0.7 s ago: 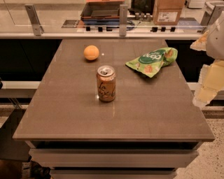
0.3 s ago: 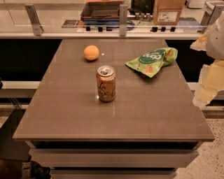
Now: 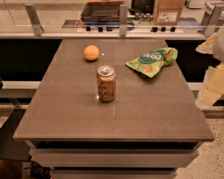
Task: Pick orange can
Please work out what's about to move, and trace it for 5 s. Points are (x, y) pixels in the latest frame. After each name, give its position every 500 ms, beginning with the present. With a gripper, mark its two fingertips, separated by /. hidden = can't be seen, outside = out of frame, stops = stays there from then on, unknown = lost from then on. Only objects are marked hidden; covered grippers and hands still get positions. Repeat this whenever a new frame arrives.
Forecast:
white robot gripper: (200, 106)/(197, 50) (202, 86)/(208, 42) (199, 75)/(215, 39) (194, 68)/(220, 38) (188, 70)/(218, 44) (184, 75)/(215, 51) (179, 91)/(207, 65) (163, 115)/(186, 83) (147, 131)/(169, 93) (134, 139)/(158, 97) (131, 135)/(155, 93)

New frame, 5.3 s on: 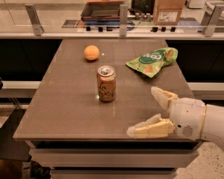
orange soda can: (106, 84) (106, 84) (106, 84) (106, 84) (106, 84) (106, 84) (106, 84) (106, 83) (105, 81) (104, 79) (102, 72)
white robot gripper: (128, 132)/(153, 89) (126, 126)/(151, 85) (122, 121)/(147, 81) (117, 116)/(141, 79) (110, 112)/(134, 78) (103, 108)/(127, 75) (98, 104)/(123, 72) (94, 98)/(116, 70) (92, 89)/(107, 72) (91, 85)/(104, 71) (90, 78)/(103, 65)

